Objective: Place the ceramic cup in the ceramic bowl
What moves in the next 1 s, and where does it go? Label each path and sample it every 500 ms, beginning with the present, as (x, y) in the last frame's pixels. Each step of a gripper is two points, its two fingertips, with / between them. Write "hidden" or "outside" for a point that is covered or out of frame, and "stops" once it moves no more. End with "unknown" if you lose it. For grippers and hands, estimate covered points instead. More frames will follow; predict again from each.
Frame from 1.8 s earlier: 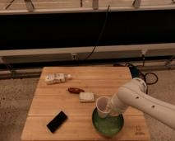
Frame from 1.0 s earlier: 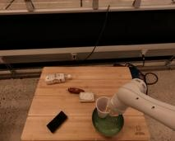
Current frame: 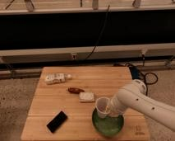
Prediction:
robot's right gripper: (111, 116)/(106, 112) (112, 117)/(105, 112) (113, 118)/(104, 111)

